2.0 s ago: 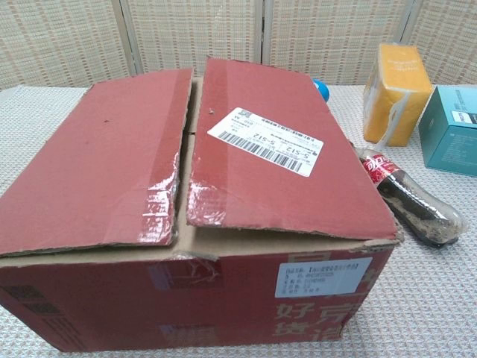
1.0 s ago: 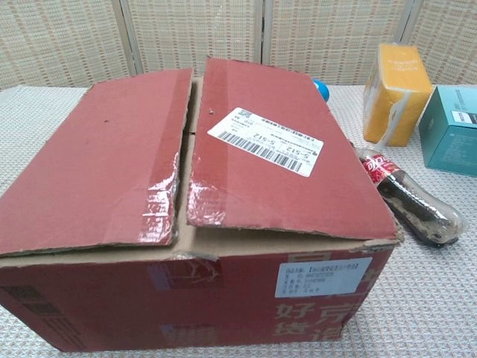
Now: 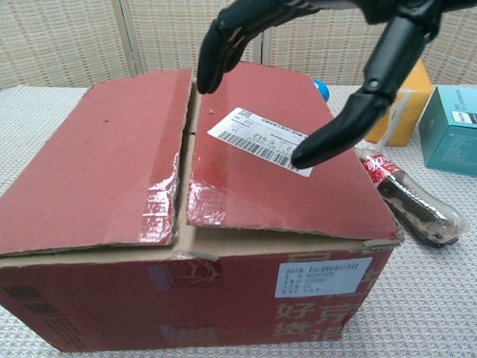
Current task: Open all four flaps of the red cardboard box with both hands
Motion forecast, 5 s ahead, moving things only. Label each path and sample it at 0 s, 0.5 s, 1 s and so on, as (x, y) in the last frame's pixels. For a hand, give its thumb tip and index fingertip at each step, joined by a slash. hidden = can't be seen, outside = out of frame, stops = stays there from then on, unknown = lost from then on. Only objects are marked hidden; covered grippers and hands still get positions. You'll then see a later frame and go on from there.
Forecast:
red cardboard box: (200, 207) (200, 207) (201, 207) (201, 205) (202, 202) (207, 199) (208, 207) (207, 210) (207, 210) (207, 209) (202, 208)
left robot hand: outside outside outside outside outside outside (12, 94)/(64, 30) (78, 73)/(146, 63) (158, 110)/(218, 119) (175, 157)/(216, 155) (144, 132)/(175, 138)
right robot hand: (294, 162)/(203, 91) (221, 216)/(165, 154) (223, 233)/(186, 175) (221, 212)/(203, 149) (313, 99)/(289, 49) outside outside outside outside outside outside

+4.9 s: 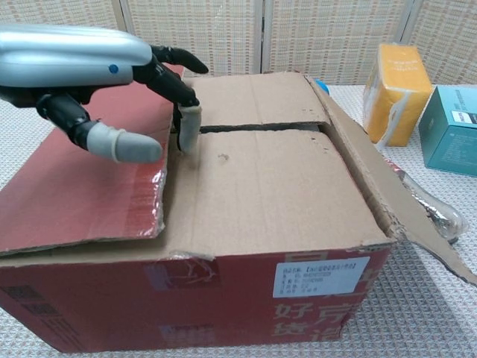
red cardboard box: (205, 209) (193, 205) (187, 200) (187, 201) (189, 208) (192, 210) (192, 210) (192, 210) (192, 203) (192, 192) (192, 194)
left robot hand: (160, 151)/(186, 152) (80, 60)/(128, 83) (22, 0)/(73, 29) outside outside outside outside outside outside outside outside
right robot hand: outside outside outside outside outside outside outside (264, 134)/(205, 48) (244, 71)/(199, 11) (259, 11)/(218, 0) (290, 0)/(250, 0)

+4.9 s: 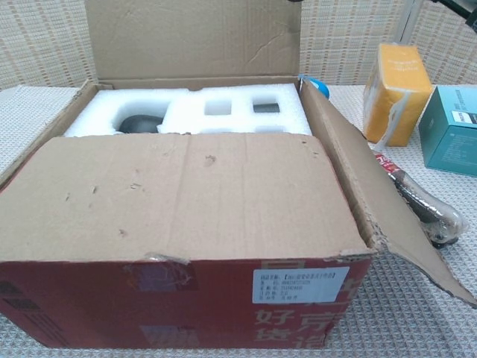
red cardboard box: (192, 190) (192, 210) (192, 210) (192, 210) (192, 210) (191, 211) (189, 207) (190, 191) (195, 210) (198, 222) (198, 222)
right robot hand: (290, 0)/(250, 0) outside (374, 131)/(298, 28) (354, 150)/(278, 62) (326, 167)/(255, 93) (310, 170)/(241, 102) (325, 84)/(239, 53) (372, 18)/(284, 5) (414, 113)/(362, 7) (450, 141)/(393, 25) (476, 112)/(391, 43)

